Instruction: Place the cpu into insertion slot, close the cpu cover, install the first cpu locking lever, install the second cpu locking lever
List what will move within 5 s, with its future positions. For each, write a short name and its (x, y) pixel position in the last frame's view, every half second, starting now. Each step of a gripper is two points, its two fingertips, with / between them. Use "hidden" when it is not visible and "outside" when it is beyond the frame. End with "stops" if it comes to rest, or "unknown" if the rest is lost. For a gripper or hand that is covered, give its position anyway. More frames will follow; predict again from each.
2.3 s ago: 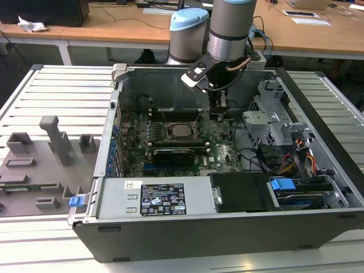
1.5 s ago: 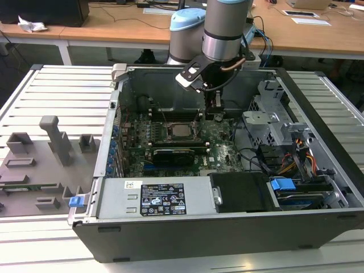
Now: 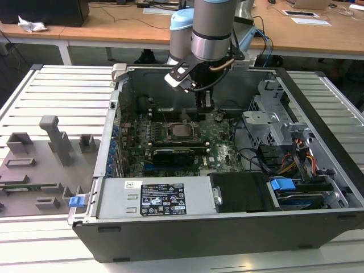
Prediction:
metal CPU cover: (187, 122) (182, 131) stops
metal CPU locking lever: (190, 131) (182, 136) stops
gripper: (200, 120)/(200, 120) (197, 120)/(197, 120) (194, 120)/(194, 120) (191, 120)/(191, 120) (186, 121)/(186, 120) (184, 121)/(184, 120) stops

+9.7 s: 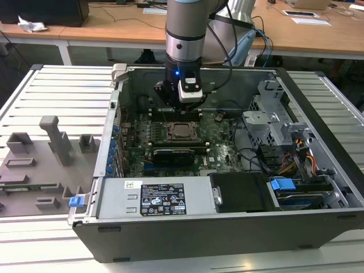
gripper: (179, 120)/(178, 120) (179, 120)/(179, 120) (179, 120)/(179, 120) (179, 120)/(179, 120) (179, 120)/(179, 120) (179, 120)/(179, 120) (179, 120)/(179, 120) (176, 120)/(176, 120) (175, 118)/(175, 118) (168, 118)/(168, 118) (166, 118)/(166, 118)

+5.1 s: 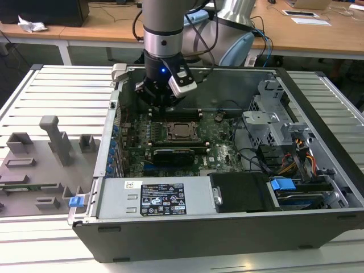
gripper: (164, 118)/(163, 118) (160, 117)/(160, 117) (157, 116)/(157, 116) (156, 114)/(156, 114) (155, 111)/(155, 111) (155, 110)/(155, 110) (156, 110)/(156, 110) (158, 110)/(157, 110) (159, 110)/(158, 110) stops

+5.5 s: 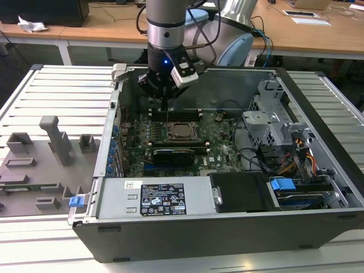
metal CPU locking lever: (168, 113) (170, 114) (173, 115) (176, 116) (178, 117) (179, 117) stops
gripper: (164, 110)/(164, 110) (168, 111)/(168, 111) (170, 110)/(170, 110) (170, 110)/(170, 110) (173, 111)/(172, 111) (175, 112)/(174, 112) (175, 114)/(174, 114) (177, 115)/(176, 115) (178, 115)/(178, 115) (181, 116)/(180, 116) (183, 117)/(182, 117)

